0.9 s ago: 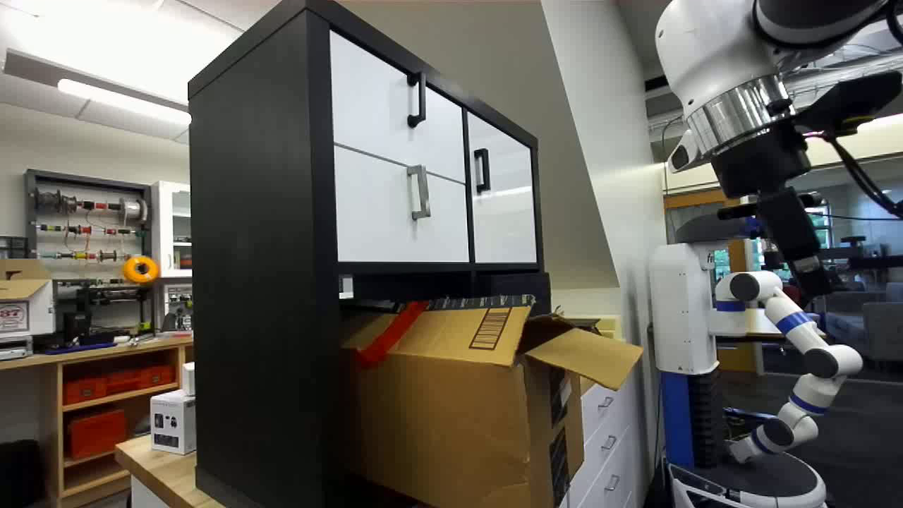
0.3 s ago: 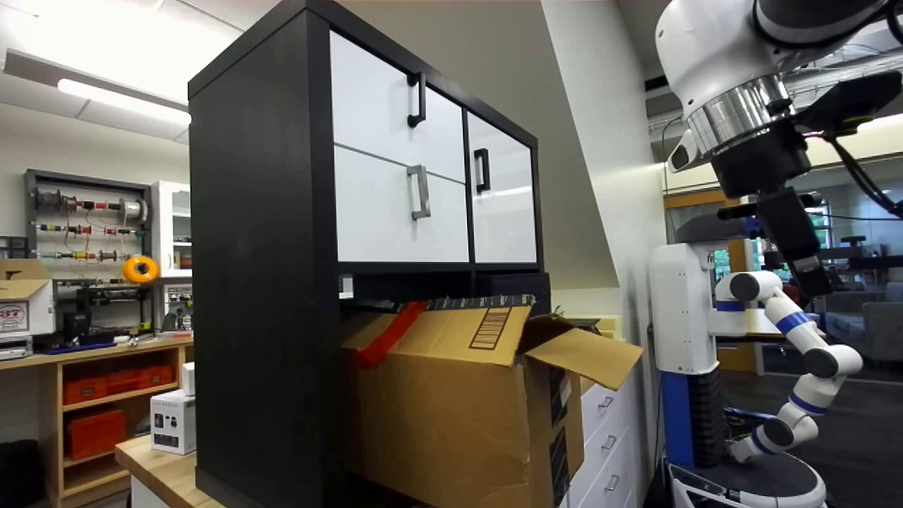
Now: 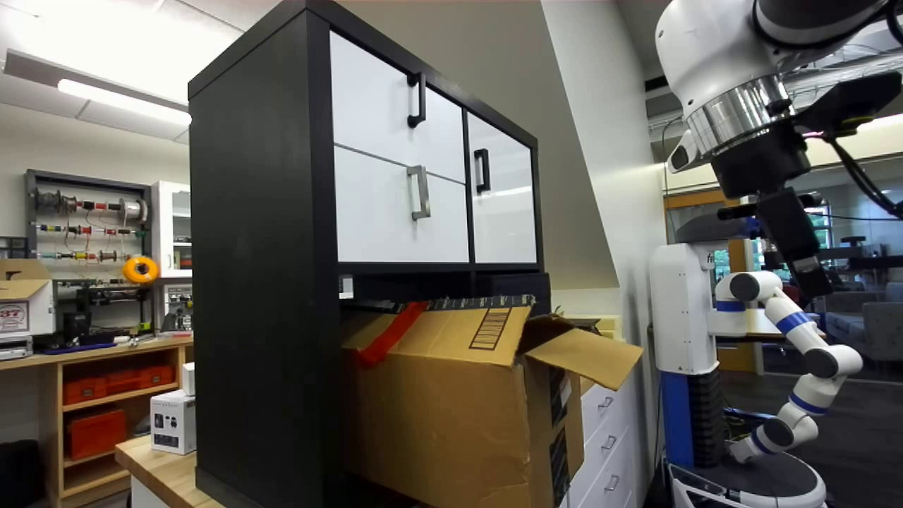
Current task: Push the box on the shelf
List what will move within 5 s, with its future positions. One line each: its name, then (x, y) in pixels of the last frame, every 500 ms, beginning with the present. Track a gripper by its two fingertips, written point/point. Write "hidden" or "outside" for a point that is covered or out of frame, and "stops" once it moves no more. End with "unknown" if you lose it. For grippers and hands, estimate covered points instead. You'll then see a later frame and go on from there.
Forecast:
cardboard box: (457, 406) (457, 406) (457, 406) (457, 406) (457, 406) (456, 406) (446, 408) (425, 408) (396, 408) (378, 407) (374, 406)
black robot gripper: (818, 295)/(810, 298) (764, 322)/(770, 320) (683, 374)/(697, 361) (647, 396)/(664, 381) (611, 418)/(631, 401) (562, 414)/(586, 402) (540, 410)/(556, 406) (518, 409)/(524, 410) (481, 409)/(485, 411) (454, 404)/(458, 405) (449, 397)/(453, 398)

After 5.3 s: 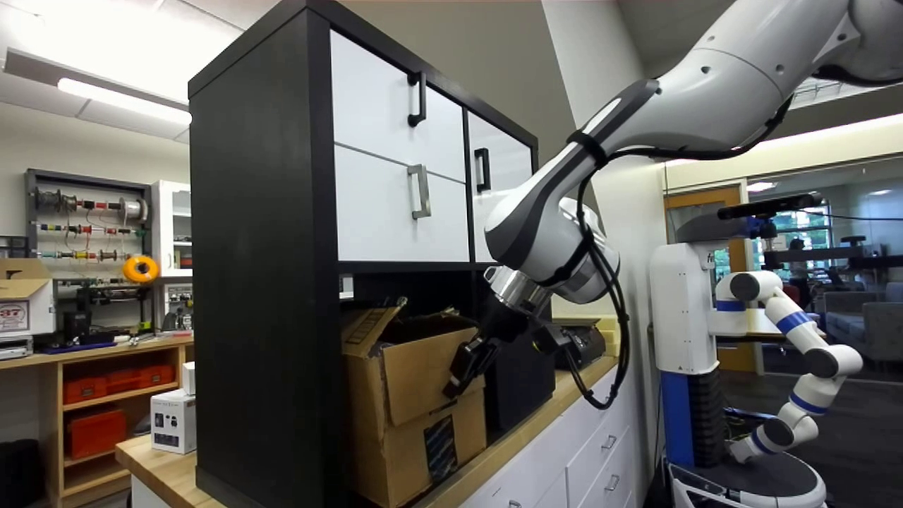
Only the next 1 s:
black robot gripper: (449, 394)/(453, 395) (503, 369)/(507, 370) (560, 352)/(570, 351)

